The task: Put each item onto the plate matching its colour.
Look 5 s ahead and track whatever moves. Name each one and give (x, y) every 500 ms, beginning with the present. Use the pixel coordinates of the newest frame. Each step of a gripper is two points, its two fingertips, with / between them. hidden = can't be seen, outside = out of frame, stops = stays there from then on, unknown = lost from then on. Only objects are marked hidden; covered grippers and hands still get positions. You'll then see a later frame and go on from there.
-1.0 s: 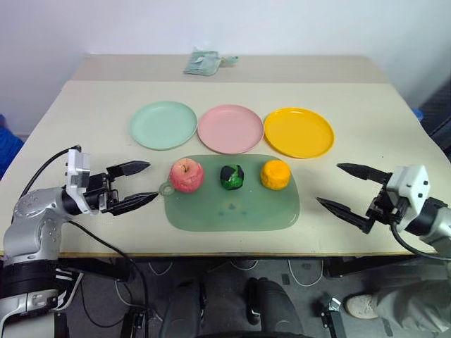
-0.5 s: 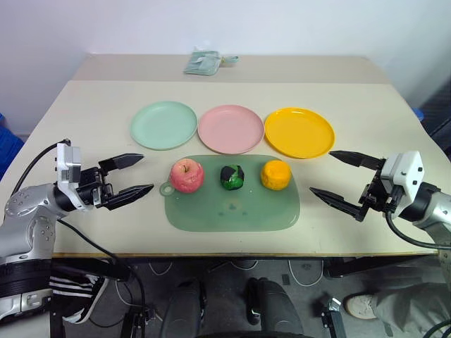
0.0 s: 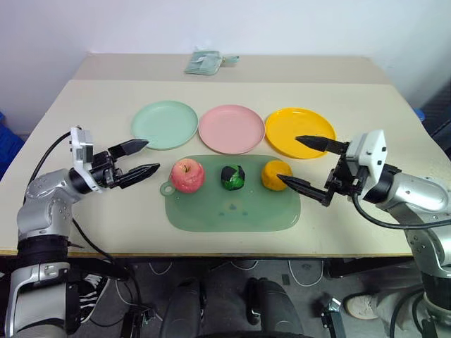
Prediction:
red apple: (187, 175) (187, 175) (192, 171) (207, 145) (223, 116) (225, 123) (228, 131) stops
green and black toy fruit: (232, 177) (232, 177) (232, 177) (232, 177) (232, 177) (232, 177) (232, 177) (232, 177) (226, 158) (166, 120) (145, 121)
left gripper: (149, 142)/(160, 165) (173, 148)/(183, 173) (189, 153)/(199, 174) (203, 130)/(216, 146) (221, 106)/(234, 119) (227, 123)/(237, 142) (233, 139)/(240, 164) (238, 158)/(245, 185) (234, 148)/(240, 167) (166, 110)/(181, 117) (156, 109)/(170, 120)
right gripper: (295, 138)/(276, 175) (284, 145)/(268, 184) (282, 145)/(266, 184) (292, 133)/(271, 168) (303, 125)/(278, 154) (296, 134)/(275, 166) (290, 143)/(273, 179) (290, 145)/(273, 183) (293, 137)/(273, 174) (294, 111)/(270, 145) (284, 126)/(262, 156)

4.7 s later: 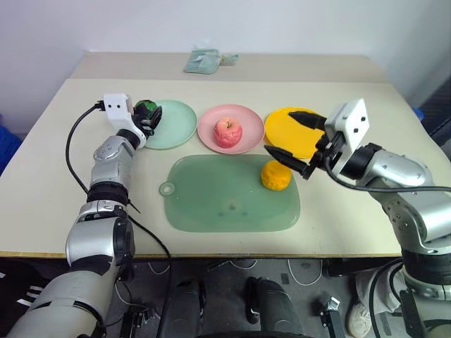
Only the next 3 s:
green and black toy fruit: (146, 113) (144, 126) (142, 134) stops
yellow-orange fruit: (276, 175) (272, 174) (270, 174) (276, 165) (287, 145) (295, 130) (295, 130)
left gripper: (144, 103)/(161, 106) (164, 112)/(175, 129) (179, 126)/(186, 152) (182, 131)/(189, 159) (179, 119)/(191, 145) (178, 115)/(191, 139) (172, 129)/(181, 154)
right gripper: (288, 113)/(264, 146) (282, 134)/(261, 163) (277, 150)/(258, 176) (278, 148)/(261, 166) (291, 123)/(276, 134) (305, 104)/(287, 115) (306, 128)/(285, 156)

